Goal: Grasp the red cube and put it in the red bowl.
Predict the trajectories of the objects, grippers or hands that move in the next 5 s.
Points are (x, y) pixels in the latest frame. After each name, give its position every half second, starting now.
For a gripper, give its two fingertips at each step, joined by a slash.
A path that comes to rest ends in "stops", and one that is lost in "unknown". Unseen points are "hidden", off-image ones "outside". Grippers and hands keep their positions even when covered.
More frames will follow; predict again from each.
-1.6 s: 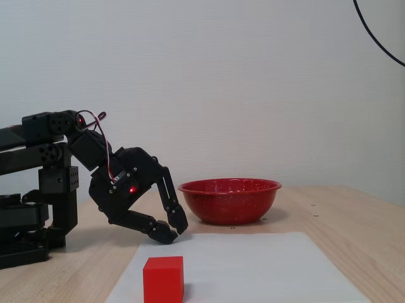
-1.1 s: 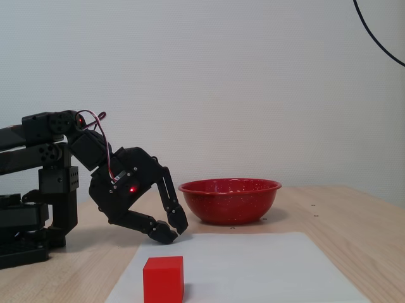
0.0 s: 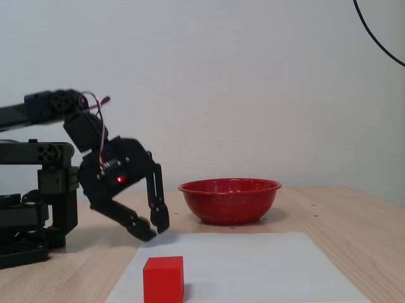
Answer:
black gripper: (152, 238)/(161, 232) (149, 213)/(160, 207) (144, 195)/(157, 190) (133, 189)/(150, 186) (134, 192)/(164, 189) (127, 211)/(188, 203) (120, 229)/(205, 217) (122, 247)/(213, 234) (125, 268)/(215, 256) (130, 286)/(215, 276) (141, 293)/(206, 287)

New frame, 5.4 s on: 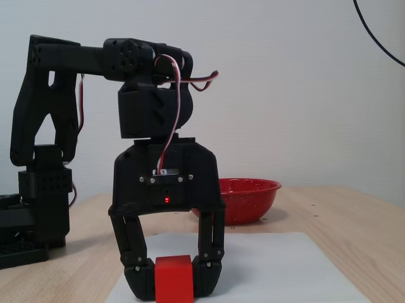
red cube: (174, 280) (180, 250) (196, 214) (224, 168) (237, 135) (227, 130) (219, 132) hidden hidden hidden hidden
black gripper: (151, 298)/(198, 295) (157, 267)/(204, 265) (174, 230)/(219, 226) (208, 184)/(245, 175) (225, 152)/(254, 139) (217, 145)/(239, 132) (209, 149)/(230, 137) (208, 156)/(228, 145) (213, 154)/(229, 146) (222, 146)/(233, 141) (223, 134)/(231, 130)

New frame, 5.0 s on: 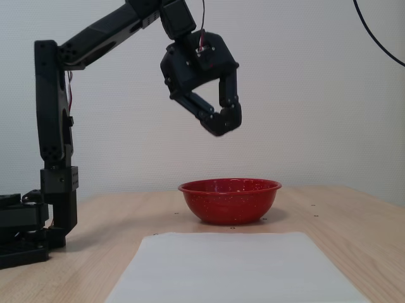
black gripper: (223, 134)/(231, 130) (214, 152)/(222, 148) (195, 176)/(203, 172) (197, 197)/(205, 191) (200, 218)/(207, 211) (197, 233)/(203, 224) (185, 237)/(192, 229) (173, 241)/(181, 234) stops

